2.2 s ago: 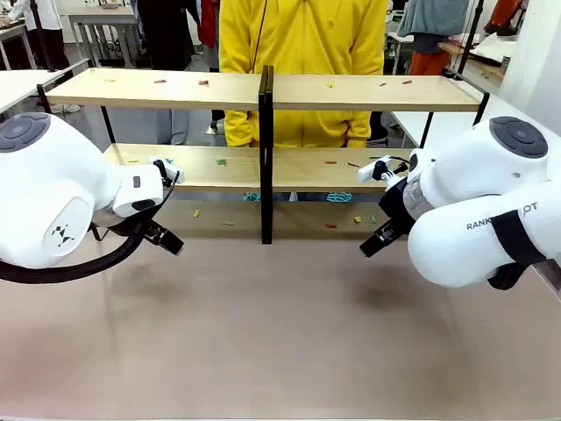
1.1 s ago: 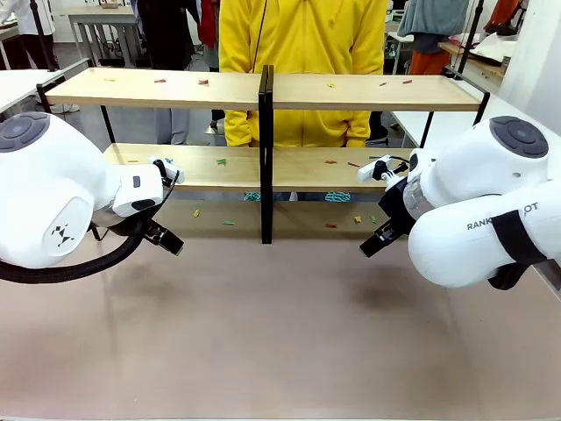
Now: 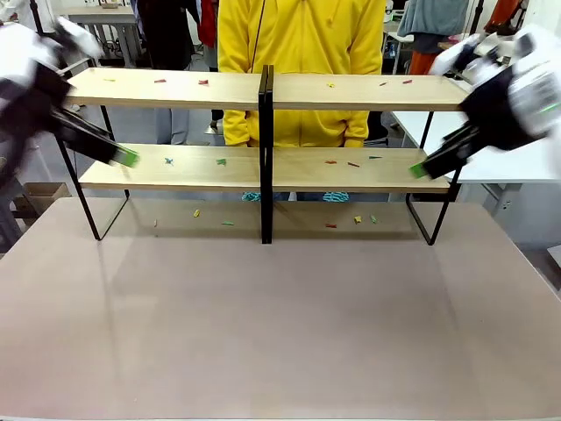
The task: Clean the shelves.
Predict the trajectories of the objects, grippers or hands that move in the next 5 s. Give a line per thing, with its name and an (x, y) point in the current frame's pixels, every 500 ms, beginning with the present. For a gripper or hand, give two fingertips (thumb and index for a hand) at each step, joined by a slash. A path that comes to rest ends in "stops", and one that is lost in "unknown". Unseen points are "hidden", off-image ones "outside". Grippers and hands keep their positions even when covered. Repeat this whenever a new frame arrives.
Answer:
turquoise microfiber duster: (336, 189) (337, 179) (334, 124) (304, 36) (337, 10) (340, 6) (349, 3) (363, 7) (373, 17) (380, 25) (380, 24)
hand on the right: outside outside (335, 117)/(337, 131) (319, 38)/(312, 46) (332, 0)/(323, 4) (338, 1)/(334, 6) (345, 3)/(341, 12) (350, 9)/(342, 19) (351, 13)/(342, 24) stops
robot's left gripper: (135, 163)/(109, 140) (8, 120)/(0, 91) (31, 94)/(15, 73) (34, 82)/(11, 66) (35, 92)/(13, 77) stops
robot's right gripper: (443, 148)/(411, 174) (494, 114)/(465, 145) (488, 119)/(460, 149) (482, 125)/(454, 154) (481, 127)/(453, 156) (481, 125)/(452, 154) (487, 111)/(451, 133) (505, 95)/(462, 109) (518, 82)/(474, 96) (521, 79)/(476, 93) (520, 78)/(476, 91)

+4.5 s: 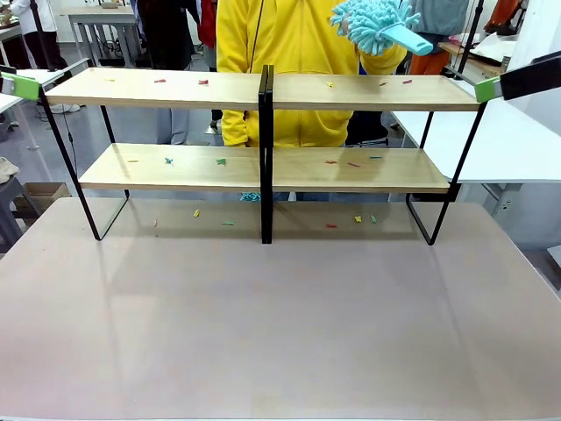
turquoise microfiber duster: (380, 25) (380, 24) (381, 23) (381, 23) (379, 23) (379, 21) (378, 20) (376, 19) (375, 18) (484, 9) (544, 8)
turquoise microfiber duster: (251, 190) (251, 190) (251, 190) (252, 190) (252, 190) (252, 190) (252, 190) (254, 190) (264, 190) (266, 190) (267, 187)
hand on the right: (352, 16)/(343, 27) (352, 14)/(343, 25) (352, 12)/(344, 22) (352, 11)/(345, 21) (352, 11)/(345, 22) (352, 11)/(345, 21) (352, 11)/(345, 21) (352, 11)/(345, 21) outside outside (348, 187)/(351, 199)
robot's right gripper: (521, 79)/(476, 93) (520, 78)/(476, 91) (543, 19)/outside (483, 66)/(461, 27) (420, 52)/(400, 5) (418, 54)/(398, 10) (399, 47)/(390, 25) (390, 45)/(387, 38) (394, 40)/(391, 34) outside outside

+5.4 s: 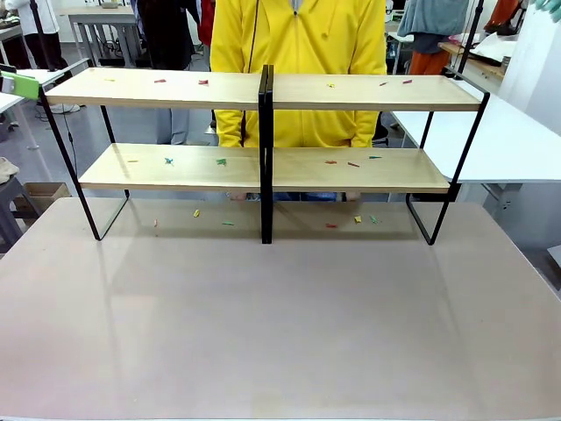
turquoise microfiber duster: (547, 7) (546, 7) (545, 7) (523, 16) (473, 36) (422, 56) (418, 63) (425, 68) (439, 63) (479, 21) (438, 24)
turquoise microfiber duster: (285, 184) (299, 177) (318, 163) (327, 162) (338, 149) (348, 136) (371, 133) (397, 133) (402, 139) (323, 169) hidden
brown paper scrap: (382, 84) (382, 84) (382, 84) (382, 84) hidden hidden hidden hidden hidden (453, 83) (453, 83)
red paper scrap: (330, 162) (330, 162) (330, 162) (330, 162) hidden hidden hidden hidden hidden (423, 221) (423, 221)
dark red paper strip: (353, 164) (353, 164) (353, 164) (355, 164) (360, 165) (365, 166) hidden hidden hidden (458, 225) (458, 225)
teal paper strip: (374, 157) (374, 157) (374, 157) (374, 157) (374, 157) (374, 157) hidden hidden hidden (452, 210) (452, 210)
hand on the left: (245, 188)/(242, 198) (272, 171)/(267, 182) (299, 137)/(294, 149) (316, 119)/(312, 131) (331, 108)/(327, 119) (347, 97)/(342, 107) (358, 100)/(355, 109) (369, 106)/(367, 115) (365, 117)/(363, 125) (300, 142)/(296, 151) outside
hand on the right: (345, 188)/(350, 199) (327, 166)/(329, 177) (328, 147)/(329, 159) (336, 151)/(337, 162) outside outside outside outside outside (370, 182)/(373, 194) (355, 187)/(358, 198)
robot's right gripper: outside outside outside outside (459, 83)/(453, 82) (467, 87)/(461, 87) (417, 81)/(410, 81) (421, 89)/(414, 89) (483, 95)/(474, 96) (517, 28)/(507, 29) (463, 51)/(455, 50)

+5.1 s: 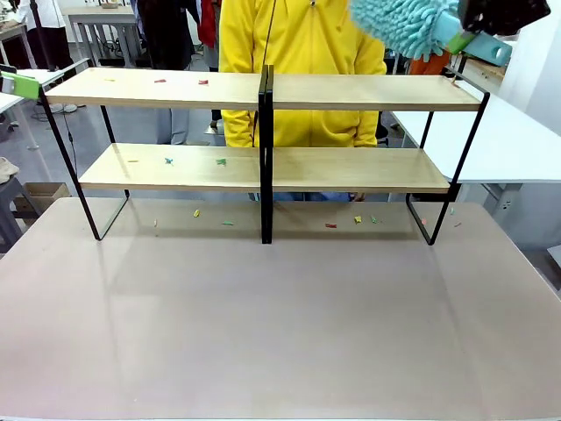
turquoise microfiber duster: (425, 26) hidden hidden hidden (438, 39) (471, 57) (486, 43) (465, 15) hidden hidden hidden
turquoise microfiber duster: hidden hidden (272, 177) (279, 170) (289, 168) (312, 194) (366, 193) (395, 183) (391, 165) (340, 168) (287, 176)
red paper strip: (330, 225) (330, 225) (330, 225) (330, 225) (330, 225) (330, 225) hidden hidden (427, 217) stops
yellow paper scrap: (358, 219) (358, 219) (358, 219) (358, 219) (358, 219) (358, 219) hidden hidden (425, 213) stops
hand on the left: outside outside outside outside (296, 130)/(288, 136) (319, 147)/(311, 156) (355, 146)/(348, 155) (372, 140)/(367, 149) (366, 130)/(361, 139) (322, 133)/(317, 142) (293, 139)/(287, 147)
hand on the right: (352, 189)/(354, 199) (353, 187)/(355, 198) (354, 186)/(356, 196) (364, 179)/(367, 191) (378, 170)/(380, 182) (379, 164)/(382, 176) (378, 164)/(381, 176) (377, 165)/(379, 177) (376, 166)/(379, 178) (376, 168)/(378, 180) (365, 177)/(366, 189)
robot's right gripper: (459, 52)/(453, 51) outside outside outside (492, 58)/(486, 56) (517, 70)/(510, 70) (547, 68)/(538, 69) (494, 23)/(490, 20) outside outside outside

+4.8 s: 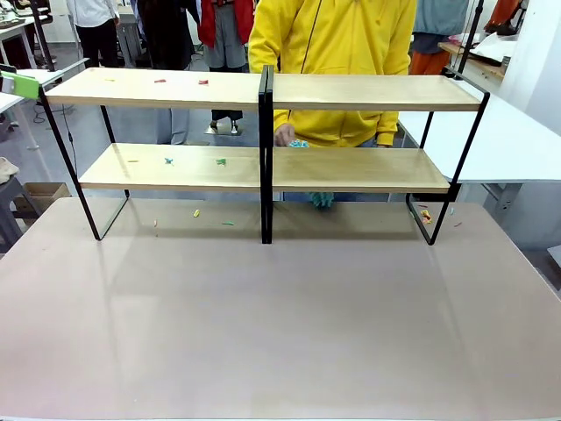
turquoise microfiber duster: hidden hidden hidden hidden (333, 3) (345, 10) (338, 18) (318, 23) (297, 29) (279, 37) (261, 46)
turquoise microfiber duster: (309, 172) (254, 182) hidden (242, 167) (232, 86) (238, 106) (214, 123) (165, 121) (116, 118) (146, 138) (227, 172)
yellow paper strip: (132, 160) (132, 160) (132, 160) (132, 160) (132, 160) (132, 160) (118, 174) (94, 197) (71, 221) (61, 230) (61, 230)
teal paper scrap: (168, 161) (168, 161) (168, 161) (168, 161) (168, 161) (168, 161) (150, 174) (119, 195) (89, 216) (76, 225) (76, 225)
green paper scrap: (221, 161) (221, 161) (221, 161) (221, 161) (221, 161) (221, 161) (200, 172) (166, 189) (132, 206) (118, 213) (118, 213)
hand on the left: (293, 139)/(287, 147) outside (246, 183)/(240, 194) (234, 148)/(227, 158) (218, 55)/(212, 66) (232, 63)/(225, 73) outside outside outside outside (245, 187)/(243, 197)
hand on the right: (375, 169)/(378, 182) (351, 189)/(349, 199) (347, 190)/(350, 200) (342, 190)/(342, 200) (344, 187)/(341, 197) (347, 185)/(344, 195) (347, 185)/(344, 195) (345, 186)/(342, 196) (343, 186)/(340, 197) (340, 188)/(337, 198) (336, 190)/(335, 200)
robot's right gripper: outside outside outside outside outside (466, 20)/(466, 16) (405, 13)/(401, 10) (367, 23)/(361, 20) (324, 38)/(318, 36) (301, 24)/(294, 21) (275, 48)/(267, 46)

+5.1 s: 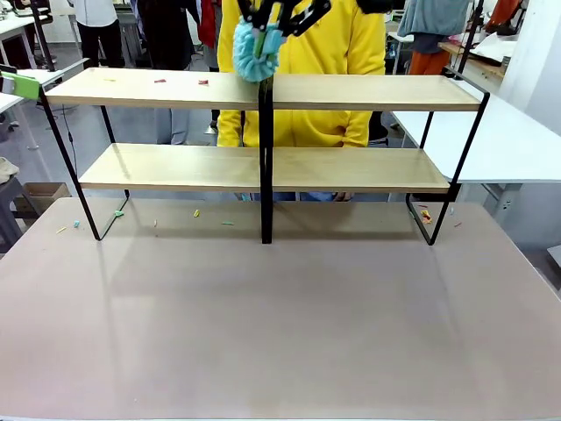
turquoise microfiber duster: (258, 47) (198, 59) (162, 57) (153, 58) (149, 61) (144, 63) (137, 48) (131, 32) hidden hidden hidden
turquoise microfiber duster: (244, 179) hidden (250, 175) (237, 179) (217, 184) (196, 189) (163, 192) (128, 191) (122, 188) (148, 187) (168, 187)
yellow paper strip: (109, 80) (109, 80) (109, 80) hidden hidden hidden hidden (77, 305) stops
red paper scrap: (160, 81) (149, 81) (126, 81) (110, 88) (100, 99) (90, 110) (113, 194) (140, 274) stops
red paper scrap: (203, 82) (169, 83) (138, 83) (124, 91) (108, 102) (92, 114) (115, 199) (144, 279) stops
green paper scrap: (118, 213) (118, 213) (118, 213) (118, 213) (118, 213) (118, 213) hidden hidden hidden hidden (78, 220)
pale orange paper scrap: (156, 223) (156, 223) (156, 223) (156, 223) (156, 223) (156, 223) hidden hidden hidden hidden (82, 222)
yellow paper scrap: (196, 213) (196, 213) (196, 213) hidden hidden hidden hidden hidden (121, 212) stops
green paper strip: (228, 223) (228, 223) (228, 223) hidden hidden hidden hidden hidden hidden hidden (77, 221)
hand on the left: (245, 187)/(243, 197) (250, 189)/(246, 199) (248, 163)/(242, 173) (239, 146)/(231, 154) (228, 146)/(220, 153) (217, 145)/(208, 151) (198, 145)/(188, 151) (178, 145)/(167, 151) (174, 144)/(163, 150) (185, 144)/(175, 148) (195, 143)/(185, 147)
hand on the right: (336, 190)/(334, 200) (343, 190)/(344, 201) (346, 184)/(348, 195) (346, 177)/(347, 188) (344, 172)/(346, 183) (343, 167)/(345, 179) (342, 164)/(344, 177) stops
robot's right gripper: (268, 56)/(260, 53) (209, 73)/(201, 71) (174, 67)/(165, 65) (177, 66)/(168, 64) (180, 71)/(172, 70) (185, 66)/(178, 65) (235, 54)/(232, 53) (234, 21)/(231, 19) outside outside outside

